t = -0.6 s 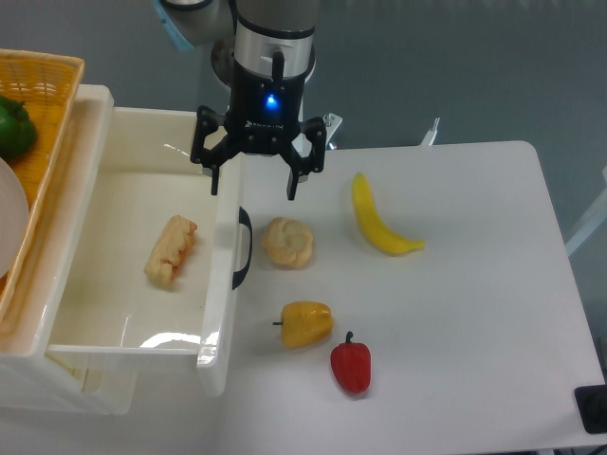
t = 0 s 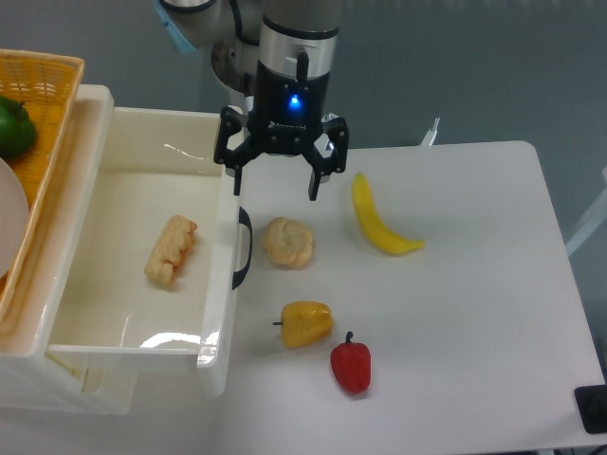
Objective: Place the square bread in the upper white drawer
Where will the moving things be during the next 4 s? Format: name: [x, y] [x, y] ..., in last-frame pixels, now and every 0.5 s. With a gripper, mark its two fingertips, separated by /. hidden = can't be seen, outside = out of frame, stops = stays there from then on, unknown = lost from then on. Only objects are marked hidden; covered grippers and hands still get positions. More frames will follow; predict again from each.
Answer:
gripper: [309, 197]/[240, 191] [331, 191]/[265, 192] [318, 182]/[252, 182] [316, 177]/[249, 176] [315, 176]/[248, 175] [315, 175]/[248, 174] [331, 176]/[264, 178] [278, 188]/[257, 187] [256, 192]/[189, 185]

